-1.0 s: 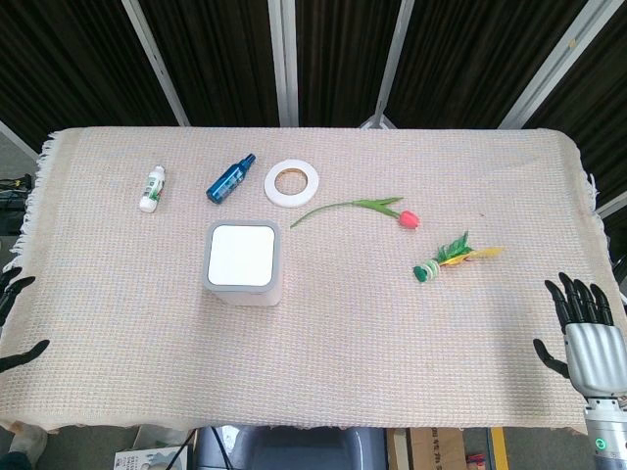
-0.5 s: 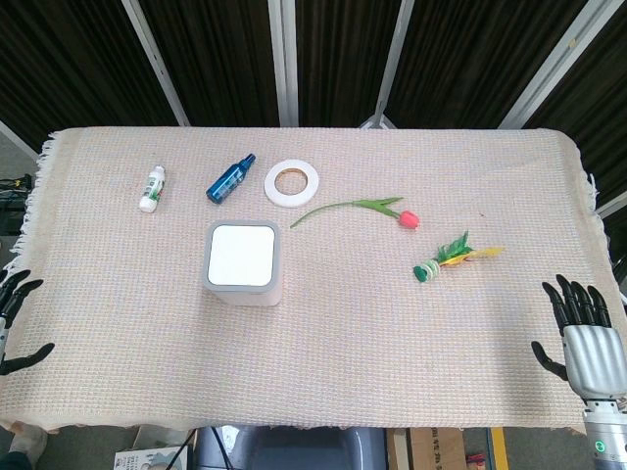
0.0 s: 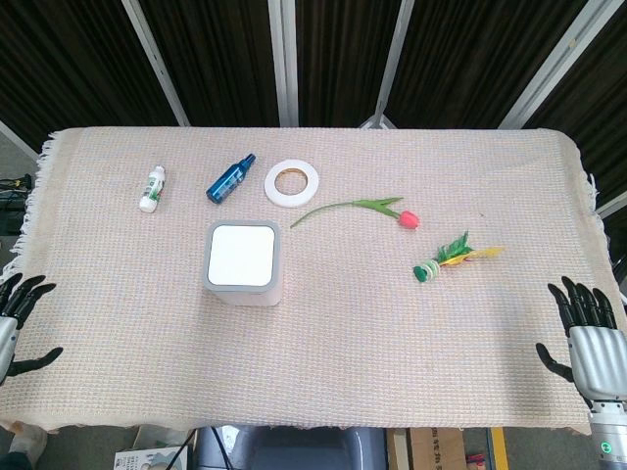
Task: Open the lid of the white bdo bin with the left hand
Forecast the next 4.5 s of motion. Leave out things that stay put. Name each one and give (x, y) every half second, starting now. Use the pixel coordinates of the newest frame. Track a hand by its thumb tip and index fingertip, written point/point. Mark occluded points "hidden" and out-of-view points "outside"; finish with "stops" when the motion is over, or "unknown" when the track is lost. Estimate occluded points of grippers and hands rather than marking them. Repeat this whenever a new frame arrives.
white bin lid: (241, 256) (241, 256) (241, 256) (241, 256) (241, 256) (243, 256) (242, 256) (242, 257) (240, 227) (240, 221)
left robot hand: (62, 349)/(55, 285) (107, 299)/(123, 254) (160, 290)/(189, 260) (192, 305)/(221, 281) (215, 300)/(241, 274) (226, 301)/(253, 276) (223, 299)/(249, 273) (222, 300)/(249, 274) (182, 309)/(206, 257) (109, 341)/(114, 277)
right robot hand: (538, 345)/(549, 285) (528, 347)/(536, 288) (525, 349)/(532, 290) (526, 348)/(533, 289) (524, 348)/(530, 289) (526, 346)/(532, 288) (524, 346)/(530, 288) (524, 346)/(530, 288) (522, 345)/(528, 287) (519, 348)/(522, 289)

